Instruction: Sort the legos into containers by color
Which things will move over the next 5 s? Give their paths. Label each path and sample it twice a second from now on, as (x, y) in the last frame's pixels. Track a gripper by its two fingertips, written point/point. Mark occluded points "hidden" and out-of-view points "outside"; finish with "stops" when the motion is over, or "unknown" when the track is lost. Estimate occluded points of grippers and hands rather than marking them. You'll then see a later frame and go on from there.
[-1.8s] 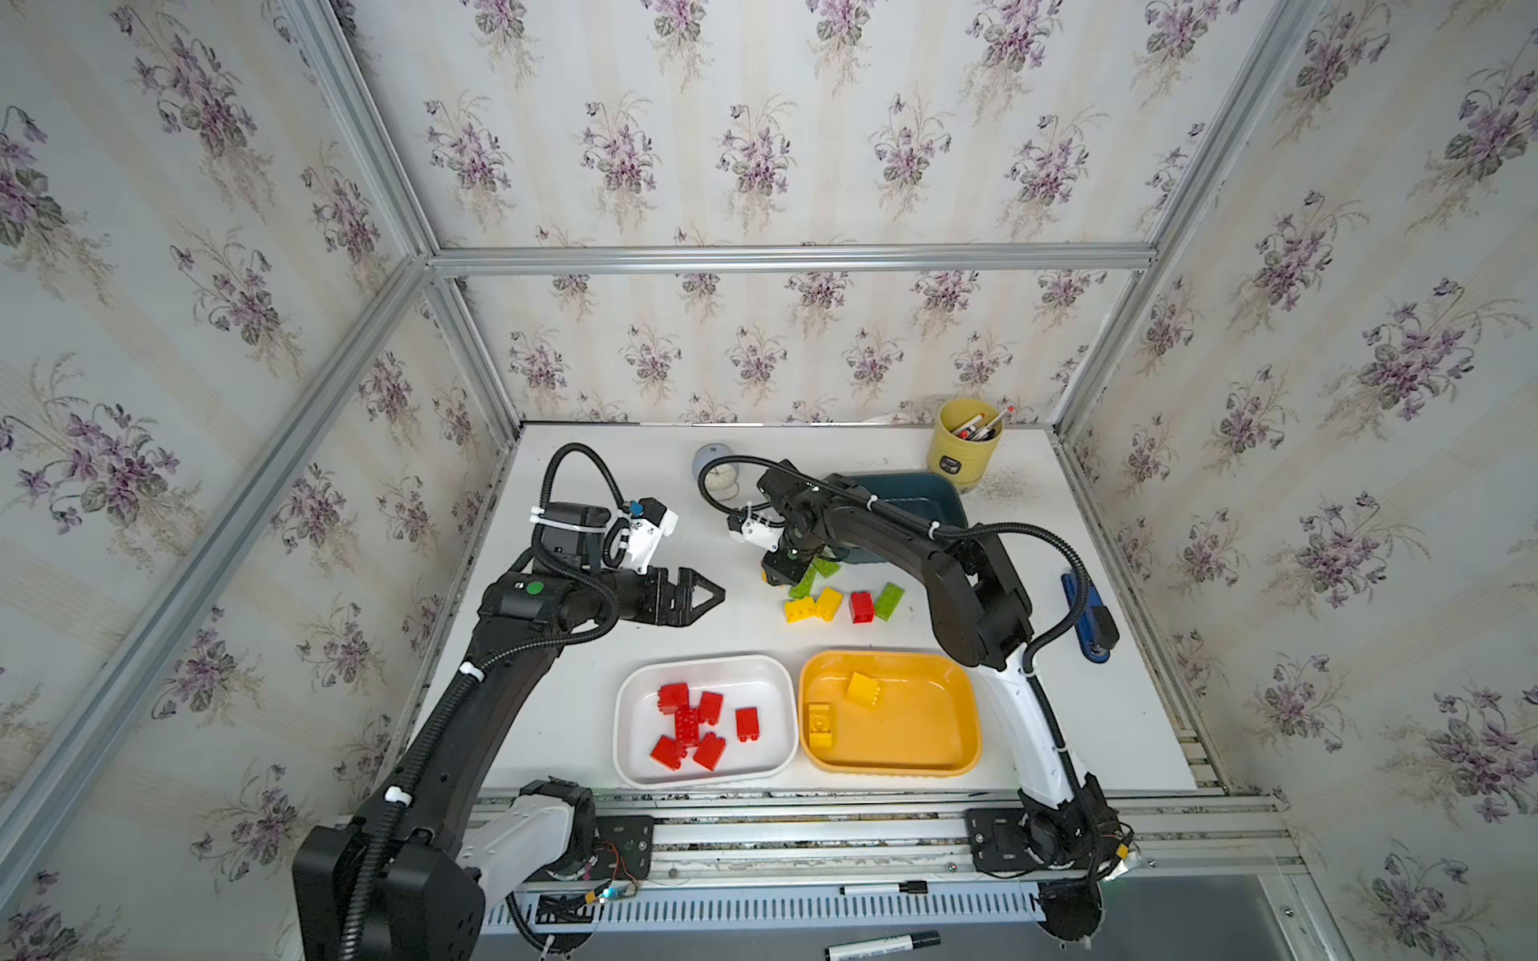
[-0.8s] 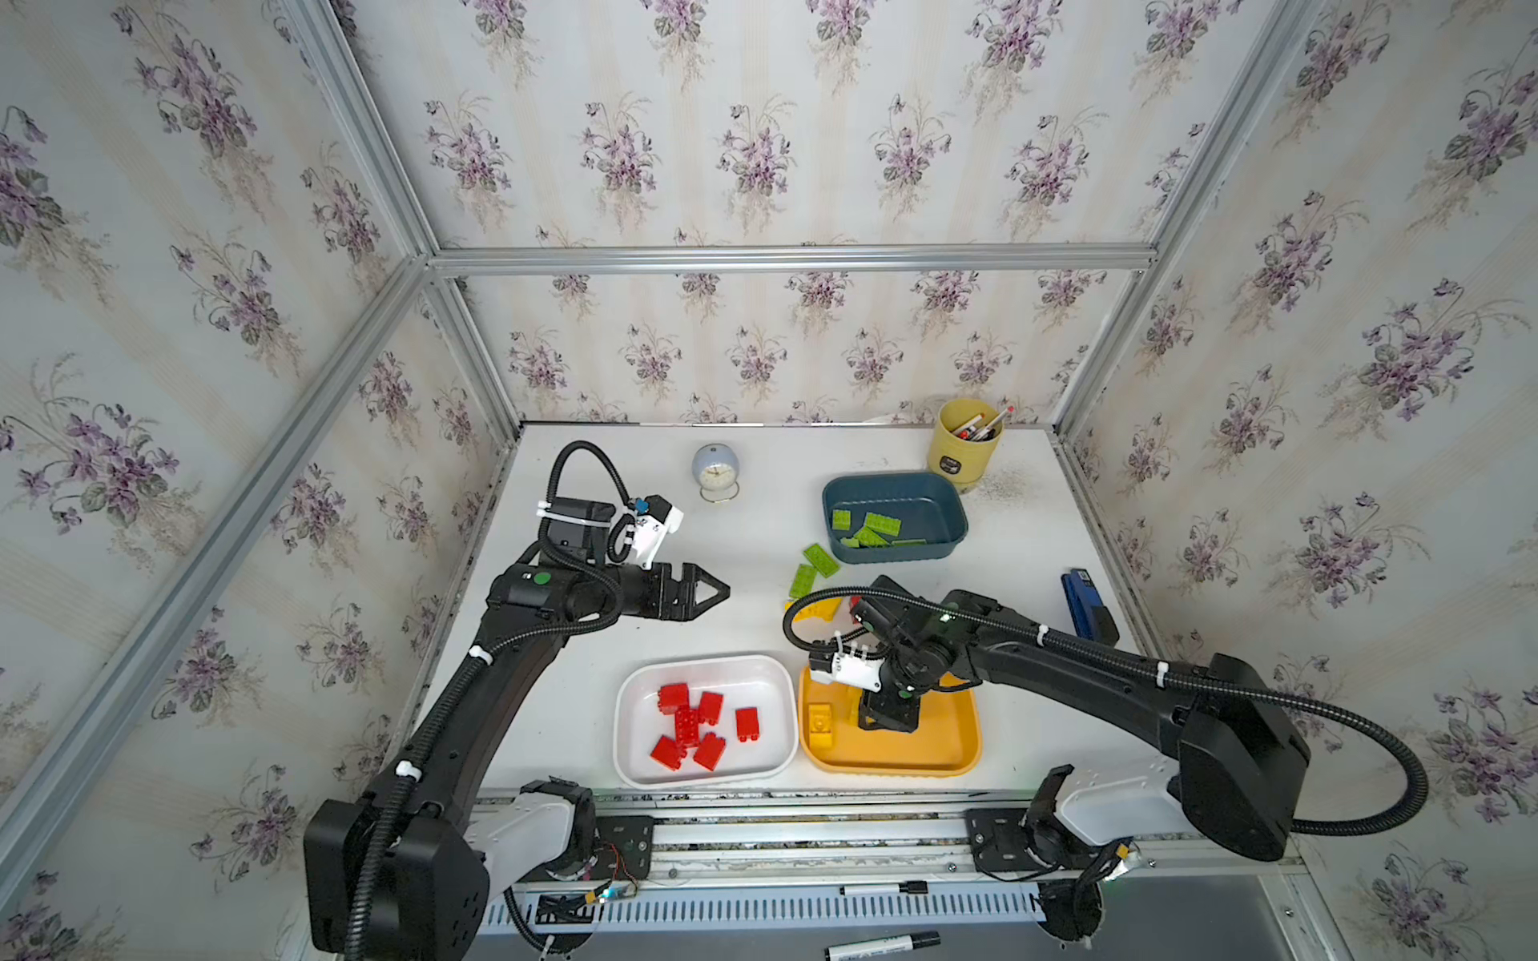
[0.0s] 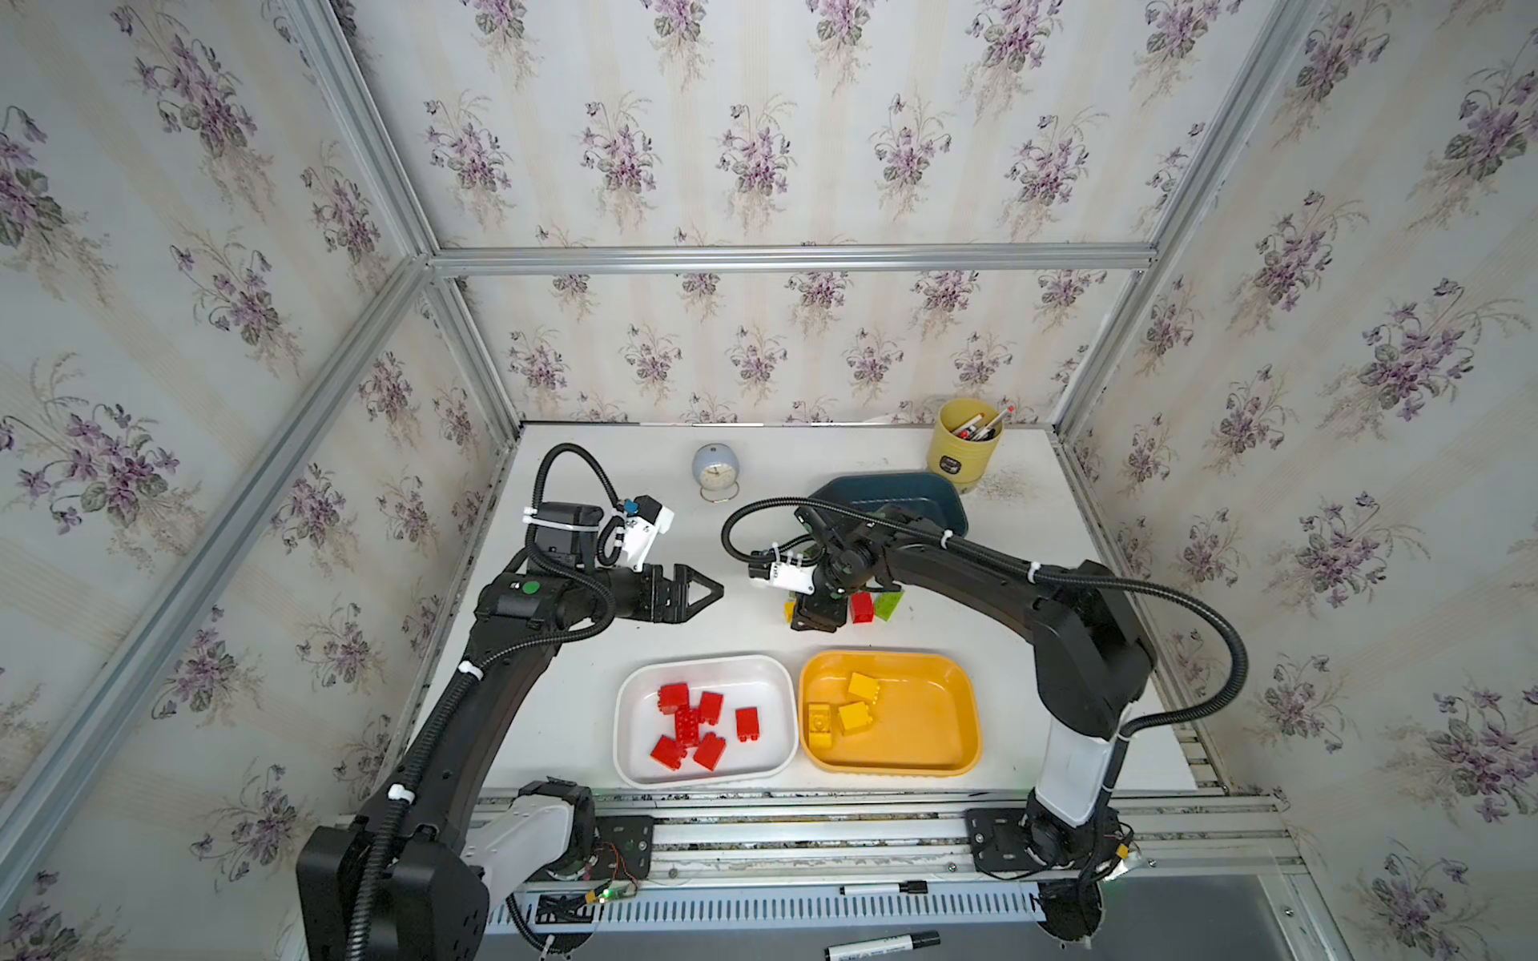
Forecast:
yellow lego brick: (800, 608) hidden (812, 620) hidden hidden (908, 723) stops
robot's right gripper: (794, 629)/(799, 596) (790, 628)/(791, 602) (798, 627)/(798, 616) (833, 631)/(835, 615) (892, 722)/(893, 699) (832, 638)/(854, 617) (820, 610)/(855, 610) (816, 613)/(846, 615) (827, 596)/(848, 594) (852, 708)/(867, 692) (839, 726)/(864, 697)

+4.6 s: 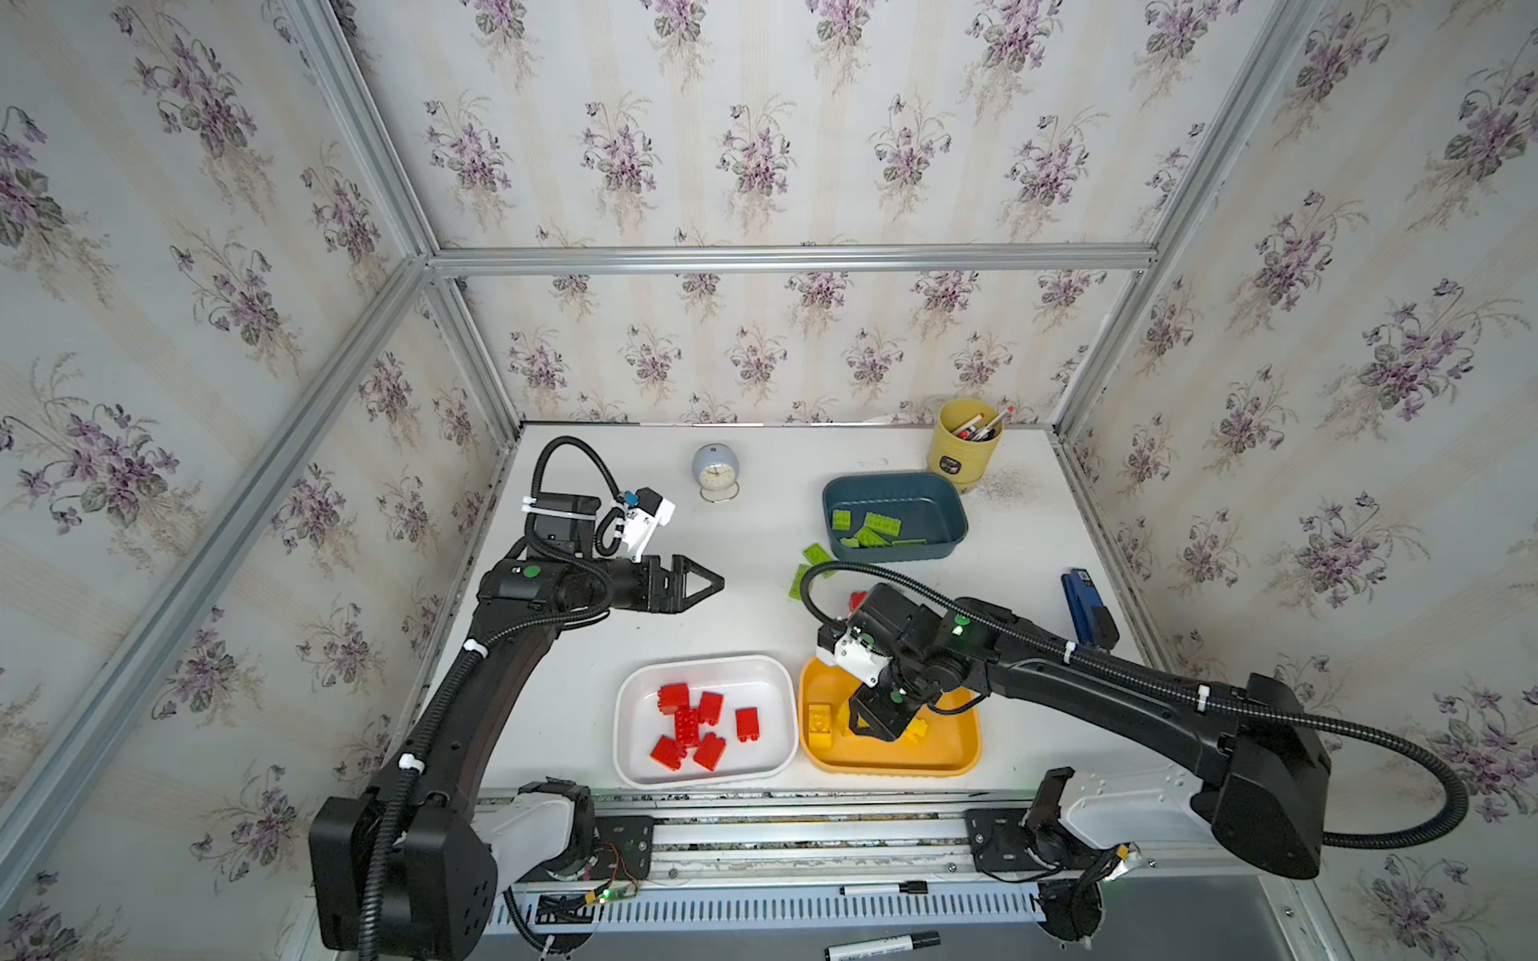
green lego brick: (803, 581) (803, 581) (803, 581) (803, 581) hidden hidden (858, 509) hidden hidden hidden hidden
robot's right gripper: (853, 729)/(867, 712) (831, 683)/(865, 657) (777, 574)/(819, 579) (785, 584)/(817, 588) (794, 578)/(811, 579) (874, 542)/(894, 540) (864, 509)/(889, 505) (832, 532)/(866, 524) (791, 572)/(824, 550) (789, 561)/(819, 539) (789, 569)/(814, 552)

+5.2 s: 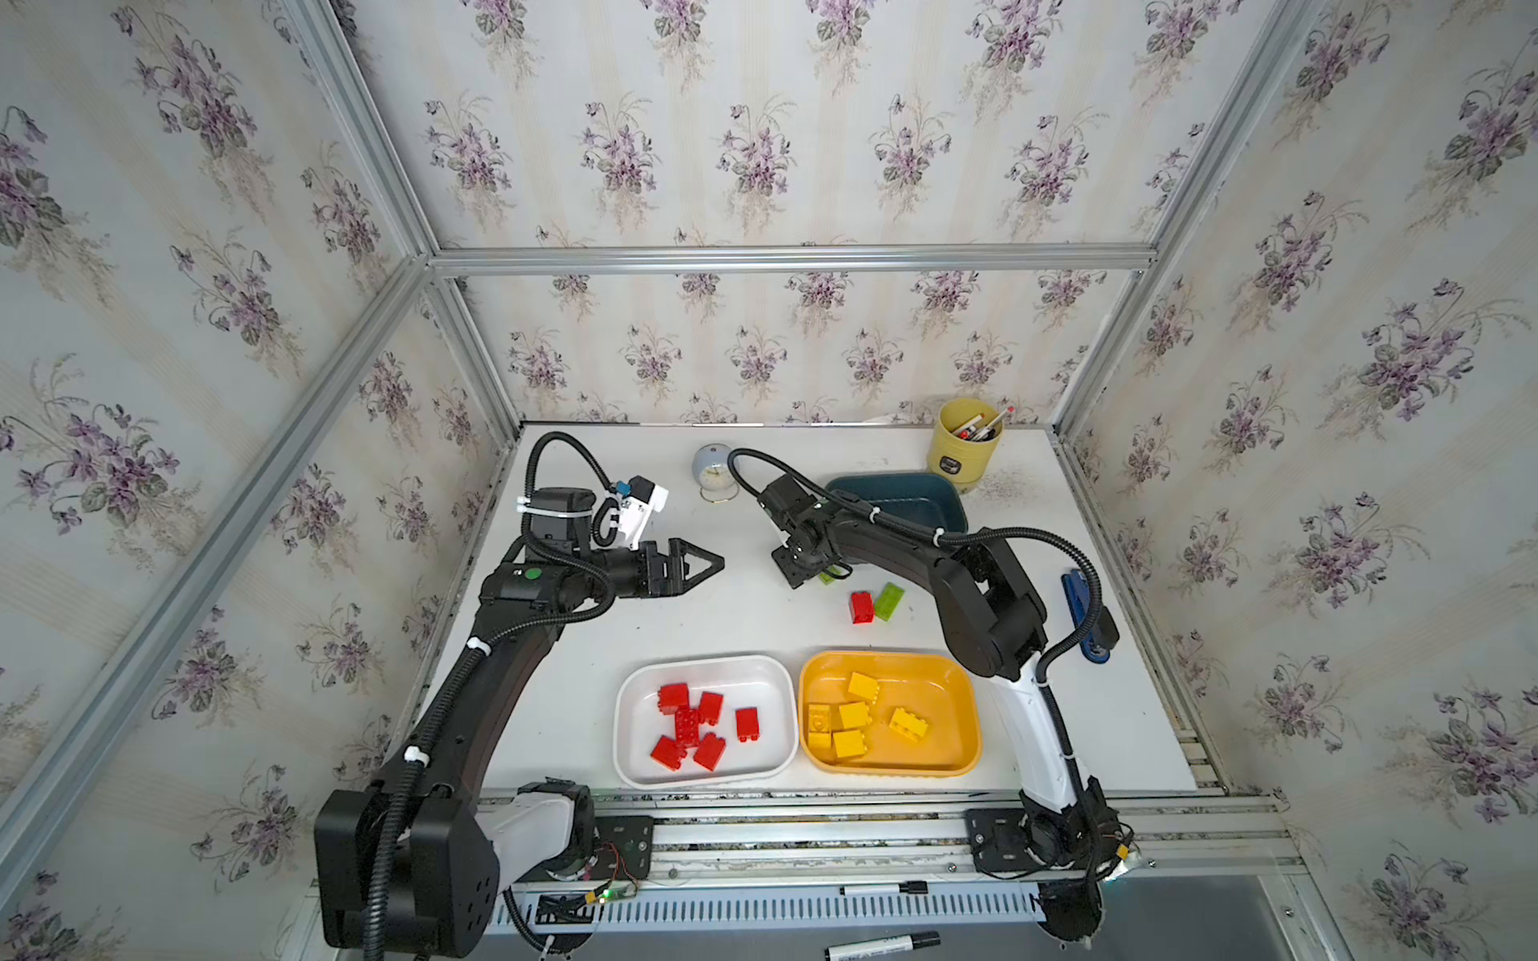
green lego brick: (822, 567) (819, 579) hidden hidden hidden (906, 512) hidden (906, 512) stops
red lego brick: (860, 605) (860, 605) (860, 605) (860, 605) (860, 605) (860, 605) (860, 605) hidden hidden (795, 622) (770, 676)
robot's right gripper: (789, 573)/(814, 558) (780, 581)/(806, 566) (802, 593)/(828, 571) (806, 586)/(816, 577) (873, 517)/(889, 511) (892, 503)/(920, 494) (860, 574)/(897, 569) (847, 612)/(883, 606) (847, 611)/(867, 607) (828, 597)/(847, 589) (771, 706)/(781, 684)

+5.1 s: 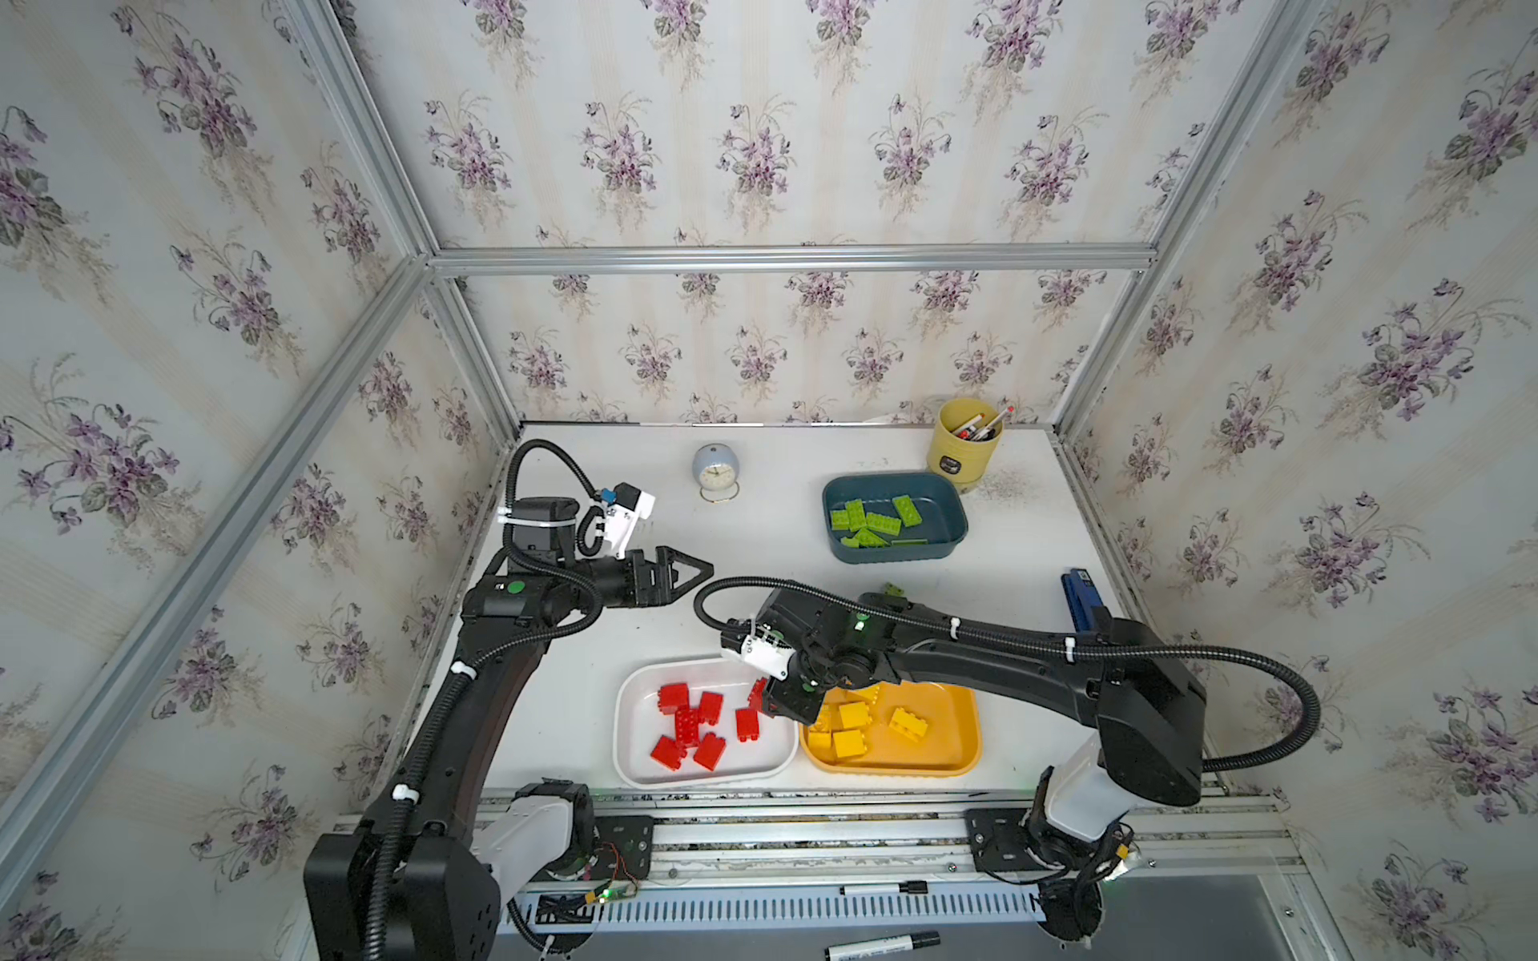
green lego brick: (887, 601) hidden hidden (887, 601) (887, 601) (843, 595) (807, 637) (853, 541) (882, 521) stops
robot's left gripper: (679, 575)/(712, 570) (680, 581)/(712, 577) (681, 592)/(712, 587) (681, 592)/(712, 587) (681, 592)/(713, 586) (681, 583)/(713, 576) (681, 582)/(713, 576) (680, 586)/(712, 579) (680, 585)/(712, 578) (673, 574)/(708, 568) (578, 588)/(636, 581)
robot's right gripper: (766, 709)/(775, 687) (777, 659)/(800, 623) (868, 612)/(912, 616) (870, 592)/(911, 608) (878, 597)/(896, 605) (816, 590)/(835, 586) (808, 652)/(822, 636) (856, 556)/(867, 541) (872, 523)/(882, 511) (869, 520)/(908, 489) (930, 594)/(987, 582)

